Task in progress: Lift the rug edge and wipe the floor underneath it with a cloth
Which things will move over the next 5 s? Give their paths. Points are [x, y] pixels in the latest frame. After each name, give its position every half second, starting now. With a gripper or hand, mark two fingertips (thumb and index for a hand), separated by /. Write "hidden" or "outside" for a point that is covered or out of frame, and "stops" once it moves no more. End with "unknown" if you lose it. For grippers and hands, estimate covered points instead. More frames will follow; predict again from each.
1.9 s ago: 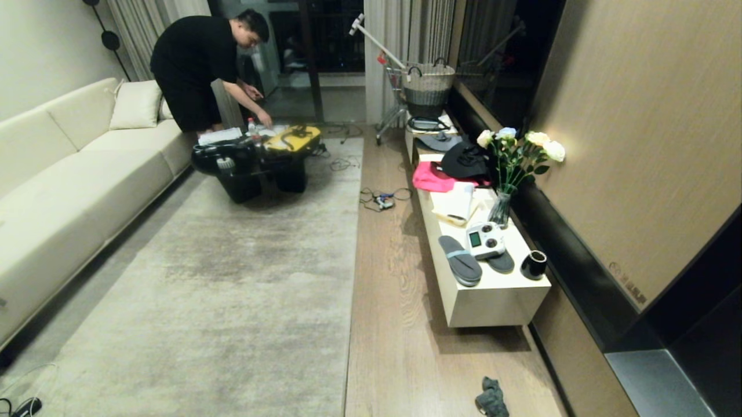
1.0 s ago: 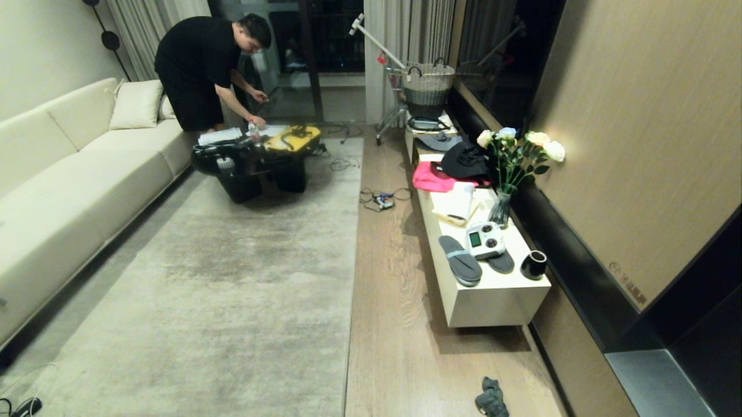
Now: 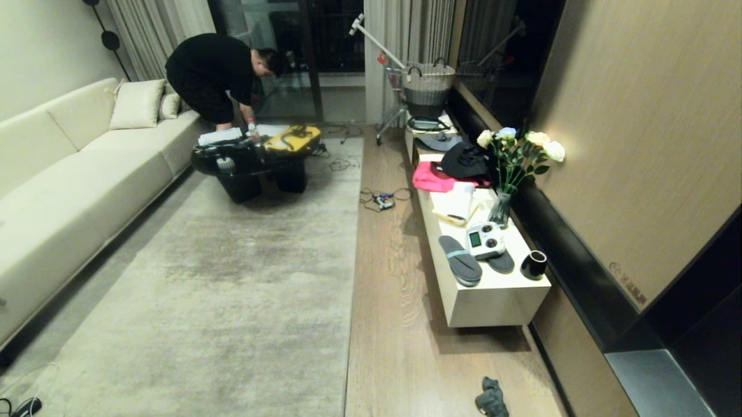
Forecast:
dark gray cloth: [492, 400] [493, 399] [495, 397] [497, 394] [501, 388] [506, 380] [512, 372] [517, 364] stops
hand on the left: [254, 118]/[254, 123] [256, 116]/[256, 121] [255, 98]/[258, 102] [251, 84]/[254, 88] [250, 79]/[254, 84] [262, 91]/[264, 95] [252, 76]/[254, 81] [261, 84]/[259, 89] [277, 80]/[277, 85] [276, 83]/[276, 88] [257, 79]/[256, 85]
hand on the right: outside outside [258, 97]/[261, 100] [254, 82]/[257, 86] [254, 76]/[258, 79] [261, 76]/[264, 81] [252, 74]/[255, 78] [246, 67]/[250, 70] [262, 49]/[265, 52] [259, 46]/[263, 49] [253, 52]/[256, 56]

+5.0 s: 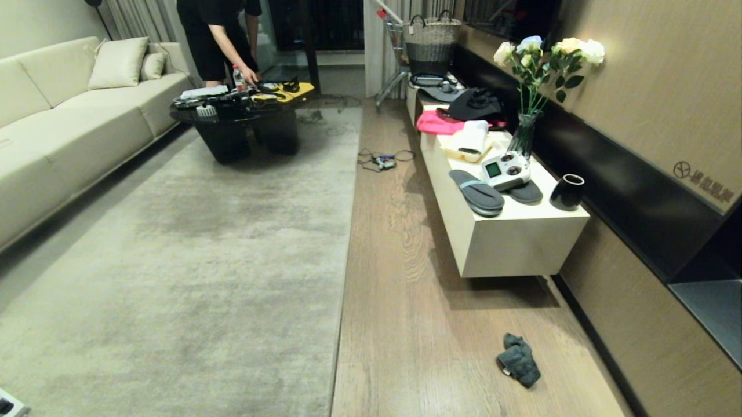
dark gray cloth: [518, 361] [518, 360] [519, 353] [520, 339] [523, 321] [526, 305] [531, 288] [539, 273] [548, 257] [558, 242] [570, 227]
hand on the left: [257, 79]/[256, 85] [257, 72]/[257, 77] [253, 59]/[252, 63] outside outside outside outside outside outside outside outside

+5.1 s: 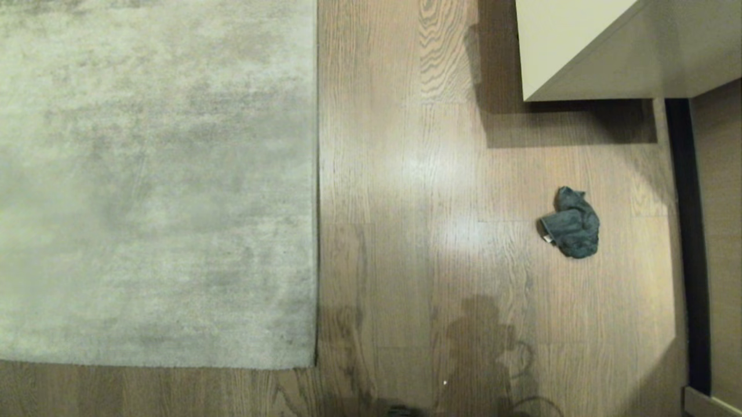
dark gray cloth: [572, 225] [588, 210] [610, 195] [632, 182] [640, 178] stops

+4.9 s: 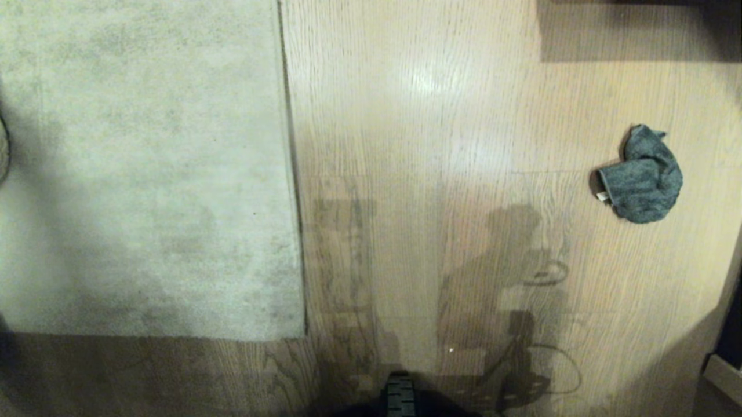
dark gray cloth: [640, 178] [640, 178] [640, 178] [640, 178] [640, 178] [640, 178] [640, 178] [643, 177] [651, 174] [664, 170] [675, 178]
robot's right gripper: outside [709, 340]/[710, 340] [668, 294]/[670, 294] [672, 264]/[673, 264] [640, 224]/[680, 223] [643, 203]/[700, 204] [640, 168]/[701, 171] [639, 177]/[698, 184] [657, 179]/[677, 182] [690, 173]/[691, 173] [706, 178]/[707, 178]

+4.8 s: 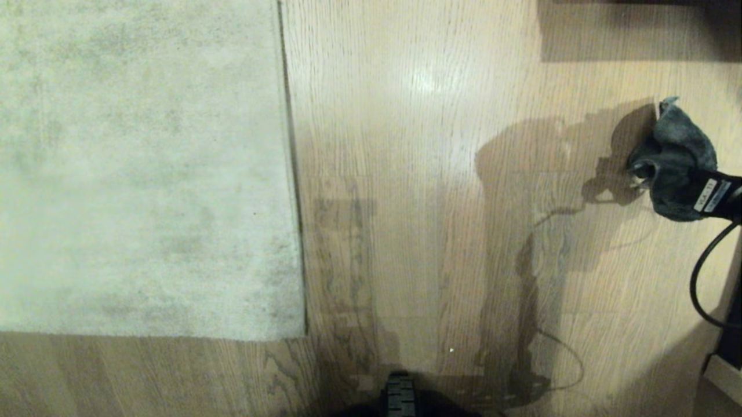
dark gray cloth: [676, 162] [674, 202] [688, 253] [725, 319] [740, 367] [741, 379] [741, 385] [741, 385] [741, 384] [739, 379] [737, 374]
robot's right gripper: [703, 170]/[705, 170] [706, 210]/[707, 210] [722, 272]/[723, 271] outside outside outside outside outside outside outside outside

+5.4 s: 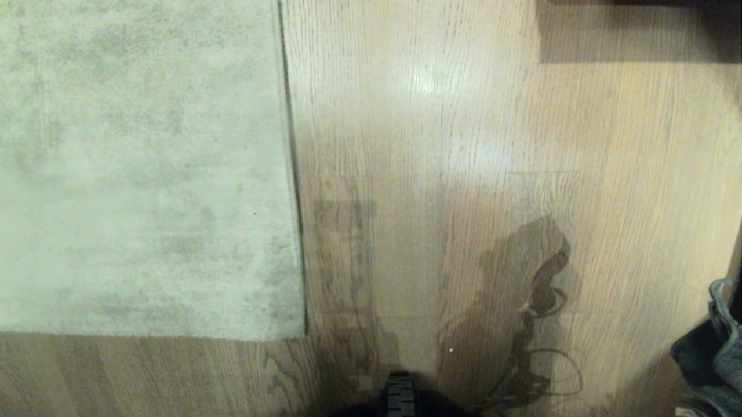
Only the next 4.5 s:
robot's left gripper: outside outside outside outside outside outside outside outside [229, 362]/[236, 365] [288, 277]/[323, 285]

